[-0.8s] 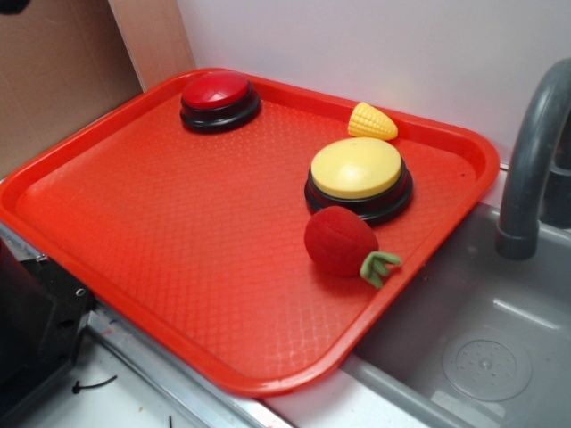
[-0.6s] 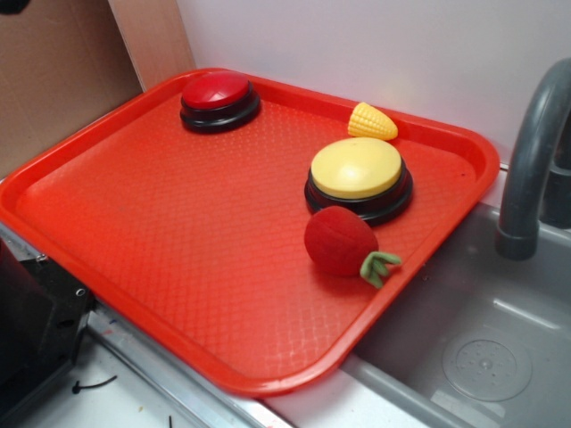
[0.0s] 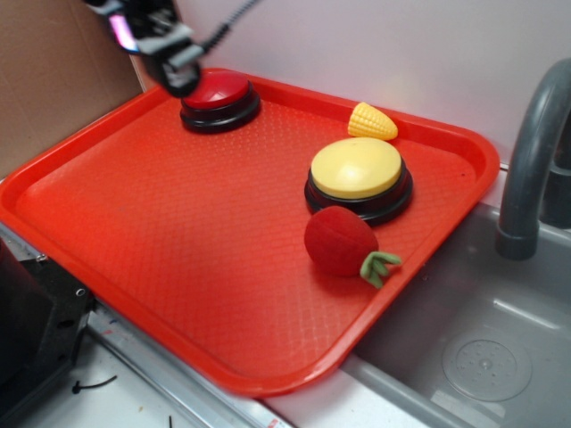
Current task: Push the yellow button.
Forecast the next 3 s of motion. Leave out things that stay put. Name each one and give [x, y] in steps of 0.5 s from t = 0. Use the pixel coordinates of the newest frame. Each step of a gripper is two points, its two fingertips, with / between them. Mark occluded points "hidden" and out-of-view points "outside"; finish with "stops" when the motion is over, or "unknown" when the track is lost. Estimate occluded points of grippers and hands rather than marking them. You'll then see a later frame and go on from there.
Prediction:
robot's right gripper: [147, 64]/[184, 95] [274, 93]/[315, 130] [306, 125]/[351, 158] [330, 151]/[372, 186] [304, 132]/[345, 166] [283, 106]/[326, 137] [260, 104]/[303, 134]

